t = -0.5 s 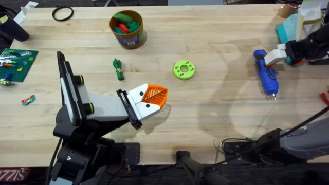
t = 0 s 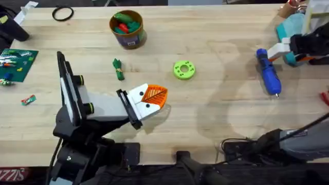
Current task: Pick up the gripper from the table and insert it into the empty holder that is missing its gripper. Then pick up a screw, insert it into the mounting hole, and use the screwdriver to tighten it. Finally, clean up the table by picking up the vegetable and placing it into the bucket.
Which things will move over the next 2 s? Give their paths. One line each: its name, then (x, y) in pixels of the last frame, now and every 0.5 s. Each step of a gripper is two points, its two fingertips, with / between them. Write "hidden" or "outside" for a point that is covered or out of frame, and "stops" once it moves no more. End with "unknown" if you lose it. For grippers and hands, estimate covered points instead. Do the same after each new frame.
right gripper: (269, 61)/(297, 61) (259, 62)/(284, 63) (252, 63)/(273, 64) (253, 65)/(273, 65) (255, 66)/(273, 66)

